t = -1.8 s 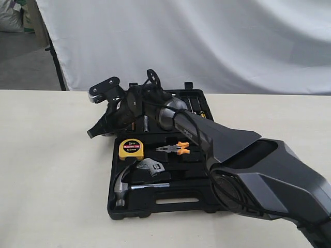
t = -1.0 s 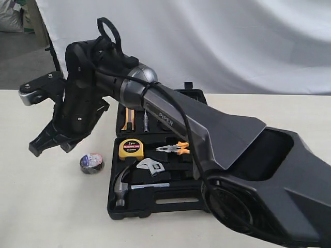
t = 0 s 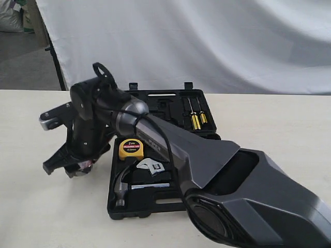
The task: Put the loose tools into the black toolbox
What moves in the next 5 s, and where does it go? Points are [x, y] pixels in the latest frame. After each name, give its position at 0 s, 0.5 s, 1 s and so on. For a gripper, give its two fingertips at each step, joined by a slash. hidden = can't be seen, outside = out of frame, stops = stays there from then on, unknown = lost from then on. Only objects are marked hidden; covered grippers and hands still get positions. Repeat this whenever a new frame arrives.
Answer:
black electrical tape roll: [81, 166] [106, 105] [127, 101] [148, 112] [169, 122] stops
robot's right gripper: [68, 176]/[90, 161] [79, 81]/[105, 73] [152, 127]/[172, 121] [153, 116]/[172, 112] [158, 123]/[176, 118] [151, 125]/[175, 120] [157, 103]/[174, 100] [169, 117]/[169, 117] [176, 112]/[176, 112] [193, 131]/[193, 131] [218, 144]/[218, 144]

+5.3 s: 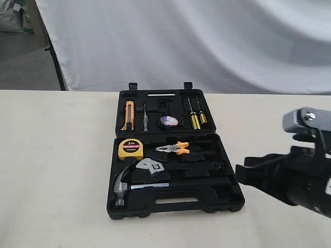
robot's right gripper: [249, 162]/[249, 162] [286, 205]/[286, 205] [295, 190]/[295, 190] outside outside stops

